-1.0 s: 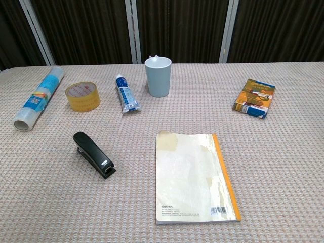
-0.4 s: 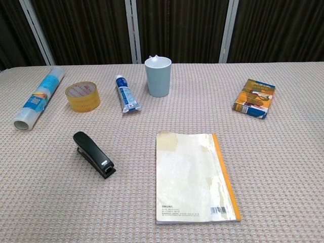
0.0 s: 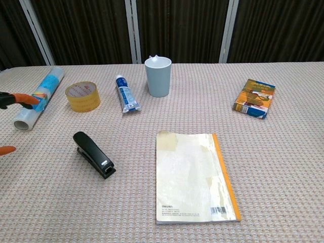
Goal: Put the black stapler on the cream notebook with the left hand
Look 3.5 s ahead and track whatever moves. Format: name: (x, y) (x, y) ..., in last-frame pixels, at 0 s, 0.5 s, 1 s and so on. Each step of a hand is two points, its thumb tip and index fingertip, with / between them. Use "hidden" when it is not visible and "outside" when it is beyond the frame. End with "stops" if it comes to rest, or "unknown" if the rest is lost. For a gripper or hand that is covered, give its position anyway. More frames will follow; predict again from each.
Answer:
black stapler: (94, 155) (96, 154) (95, 154) (94, 154) (109, 146) (170, 141) (190, 152) (194, 154)
silver robot hand with orange fingertips: (15, 148)/(38, 102) (76, 153)/(98, 115) (94, 161)/(107, 141) (97, 163)/(97, 147) (113, 154)/(113, 137) (172, 149)/(172, 132) (189, 159)/(194, 141) (186, 155)/(209, 111)

